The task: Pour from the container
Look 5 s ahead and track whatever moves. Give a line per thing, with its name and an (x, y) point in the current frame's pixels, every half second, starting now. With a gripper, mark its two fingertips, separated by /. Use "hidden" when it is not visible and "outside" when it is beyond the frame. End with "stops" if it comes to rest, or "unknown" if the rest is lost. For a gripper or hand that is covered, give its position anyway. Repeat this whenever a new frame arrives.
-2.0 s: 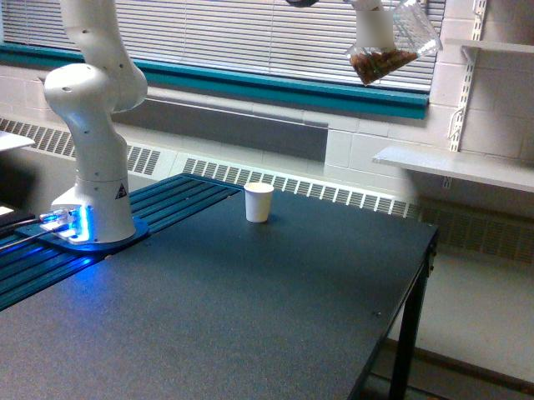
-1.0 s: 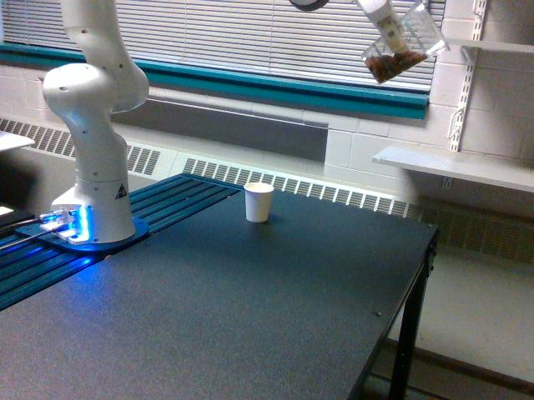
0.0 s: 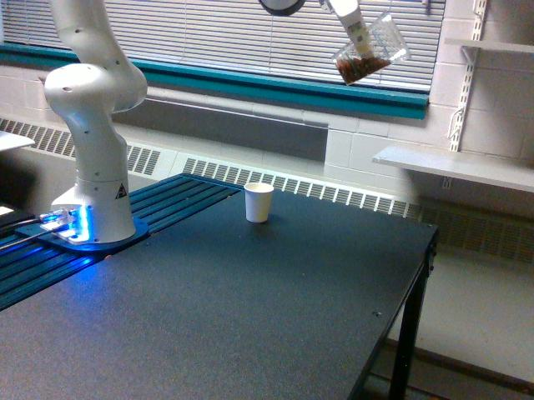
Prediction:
clear plastic cup with brown pieces: (370, 50) (349, 61) (328, 73) (307, 84) (288, 99) (269, 113) (255, 125) (248, 138) (246, 143) (237, 148) (233, 151)
gripper: (370, 58)/(370, 59) (350, 66)/(351, 67) (330, 80)/(330, 81) (309, 88)/(309, 88) (290, 96)/(291, 97) (269, 115)/(270, 115) (255, 129)/(255, 129) (248, 141)/(248, 141) (246, 148)/(247, 147) (239, 150)/(239, 150) (230, 155)/(230, 155)

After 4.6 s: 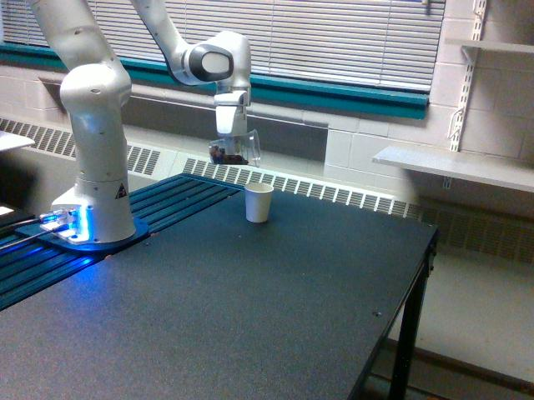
clear plastic cup with brown pieces: (235, 149) (232, 152) (229, 155) (229, 159) (231, 162) (233, 164) (235, 167) (238, 168) (241, 169) stops
gripper: (236, 152)/(237, 152) (229, 155)/(230, 155) (228, 156)/(229, 156) (229, 161)/(229, 161) (229, 164)/(230, 164) (230, 167)/(231, 166) (232, 170)/(233, 169) (236, 170)/(236, 169) (240, 171)/(240, 171) stops

